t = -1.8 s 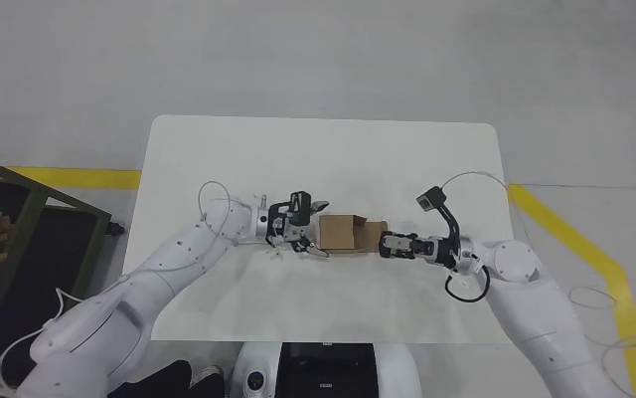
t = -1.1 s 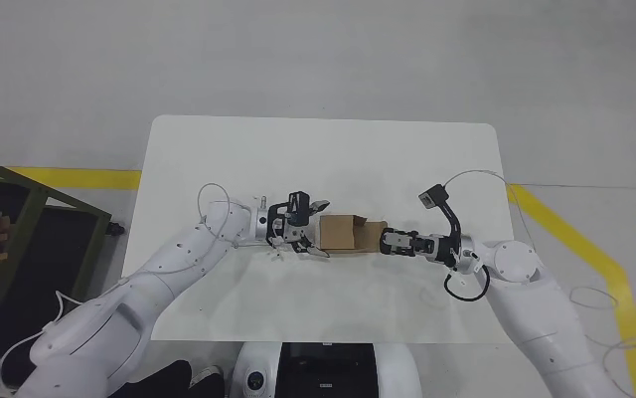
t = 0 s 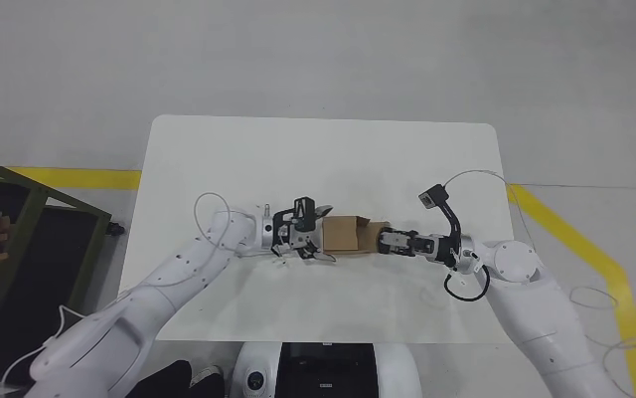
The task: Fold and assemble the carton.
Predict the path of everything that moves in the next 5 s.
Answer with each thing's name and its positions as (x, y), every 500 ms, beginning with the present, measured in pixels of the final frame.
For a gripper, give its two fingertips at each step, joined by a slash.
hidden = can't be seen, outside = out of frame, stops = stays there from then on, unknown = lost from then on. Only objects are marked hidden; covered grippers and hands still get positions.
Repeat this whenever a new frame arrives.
robot's right gripper: (384, 238)/(375, 238) (367, 246)/(367, 246) (372, 256)/(372, 256) (366, 247)/(366, 247) (351, 242)/(352, 242) (355, 239)/(355, 239) (374, 234)/(374, 235) (363, 236)/(363, 236) (353, 241)/(353, 241) (347, 238)/(347, 238) (344, 237)/(344, 237)

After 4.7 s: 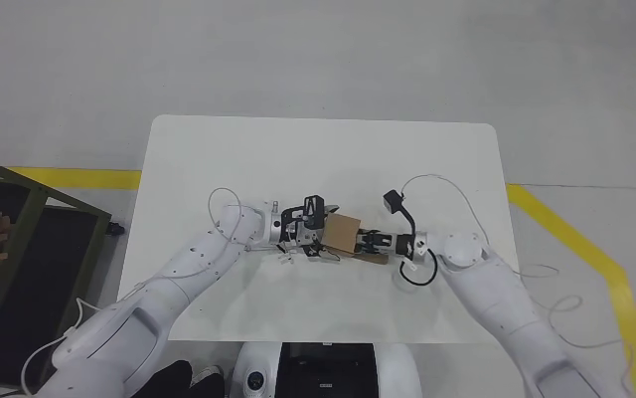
robot's right gripper: (345, 238)/(345, 238) (344, 236)/(344, 236) (364, 232)/(364, 233) (387, 240)/(388, 241) (387, 245)/(388, 247) (385, 243)/(387, 245) (386, 246)/(389, 248) (379, 246)/(382, 248) (373, 245)/(376, 247) (366, 242)/(369, 244) (363, 237)/(367, 239)

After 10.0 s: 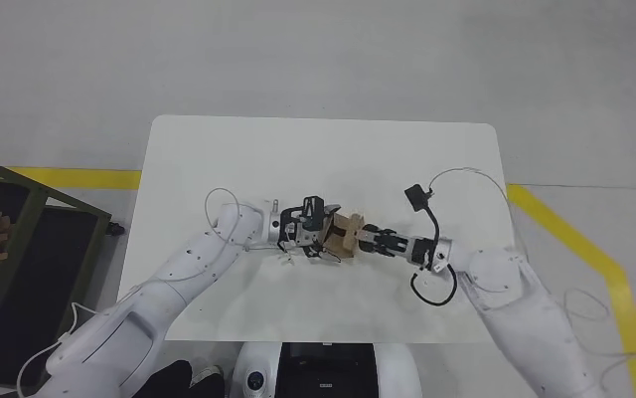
robot's left gripper: (340, 207)/(339, 263) (343, 207)/(341, 265) (321, 197)/(325, 253) (310, 195)/(316, 252) (309, 196)/(315, 252) (313, 198)/(317, 255) (320, 209)/(320, 265) (328, 205)/(327, 261) (328, 204)/(329, 257) (331, 206)/(331, 258) (333, 210)/(333, 255)
robot's right gripper: (354, 233)/(358, 235) (358, 231)/(363, 234) (355, 233)/(376, 235) (328, 233)/(373, 231) (345, 232)/(355, 232) (375, 226)/(377, 227) stops

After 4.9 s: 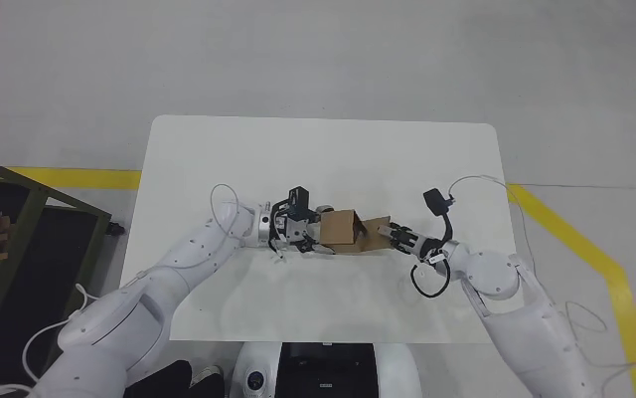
robot's right gripper: (378, 228)/(380, 229) (368, 225)/(384, 236) (369, 222)/(391, 233) (348, 232)/(371, 231) (348, 228)/(356, 231) (354, 228)/(358, 230) (353, 229)/(359, 231) (354, 230)/(359, 232) (360, 230)/(363, 231) stops

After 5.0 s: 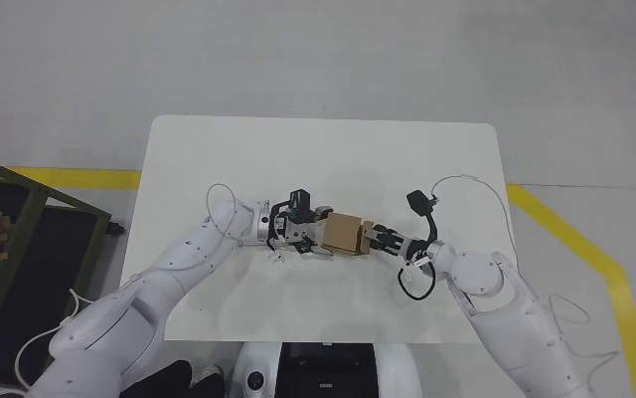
robot's left gripper: (332, 209)/(331, 257) (333, 210)/(331, 258) (333, 210)/(331, 259) (332, 210)/(330, 259) (333, 209)/(331, 259) (335, 209)/(334, 258) (337, 209)/(334, 260) (335, 209)/(333, 259) (336, 210)/(334, 260) (333, 206)/(332, 258) (310, 200)/(312, 254)
robot's right gripper: (364, 231)/(367, 232) (361, 230)/(364, 231) (355, 231)/(358, 233) (359, 231)/(367, 234) (365, 235)/(365, 235) (358, 238)/(358, 238) (355, 236)/(355, 237) (356, 249)/(357, 249) (345, 253)/(345, 253) (350, 251)/(350, 251) (332, 271)/(338, 270)

